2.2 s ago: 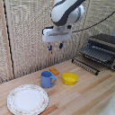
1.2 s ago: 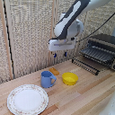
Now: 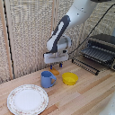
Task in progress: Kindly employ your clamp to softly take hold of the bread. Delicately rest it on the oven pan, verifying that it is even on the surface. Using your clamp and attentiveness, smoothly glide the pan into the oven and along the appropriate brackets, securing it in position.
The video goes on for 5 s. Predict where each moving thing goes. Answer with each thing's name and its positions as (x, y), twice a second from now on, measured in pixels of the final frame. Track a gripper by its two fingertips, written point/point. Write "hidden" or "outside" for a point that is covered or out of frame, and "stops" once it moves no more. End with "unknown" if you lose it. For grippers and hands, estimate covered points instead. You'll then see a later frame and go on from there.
golden bread piece: (54, 72) (54, 71) (53, 71) (53, 69) (53, 58) (59, 46) (69, 40) (82, 37) (90, 39) (93, 42) (94, 45)
gripper: (61, 67)/(52, 69) (60, 70)/(51, 72) (58, 71)/(51, 73) (56, 69)/(50, 70) (56, 59)/(50, 59) (63, 47)/(56, 47) (73, 39)/(67, 39) (86, 38)/(79, 37) (96, 39)/(89, 39) (98, 42)/(91, 42) (99, 45)/(93, 45)

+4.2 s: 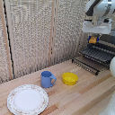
golden bread piece: (93, 40) (94, 43) (94, 46) (95, 48) (94, 50) (94, 52) stops
gripper: (98, 40)/(91, 40) (98, 44)/(92, 43) (99, 46)/(93, 46) (100, 48)/(94, 48) (100, 49)/(93, 48) (101, 47)/(92, 46) (102, 33)/(92, 33) (105, 26)/(94, 26) (105, 25)/(94, 25) (109, 21)/(97, 22) (102, 23)/(90, 24)

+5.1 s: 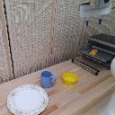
gripper: (100, 23)/(89, 25) (98, 22)/(87, 26) (94, 27)/(84, 31) (89, 31)/(81, 37) (89, 33)/(82, 40) (90, 32)/(85, 41) (90, 35)/(86, 44) (89, 41)/(83, 49) (92, 45)/(86, 52) (92, 51)/(87, 58) (95, 53)/(90, 60)

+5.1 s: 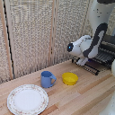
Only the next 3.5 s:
ridged metal oven pan: (98, 54) (98, 54) (99, 52) (101, 51) (101, 51) (103, 51) (105, 50) (105, 50)
gripper: (96, 54)/(91, 60) (95, 56)/(93, 58) (96, 54)/(94, 56) (96, 53)/(95, 55) (96, 53)/(95, 55) (99, 53)/(97, 55) (102, 52)/(101, 54) (103, 52)/(101, 54)

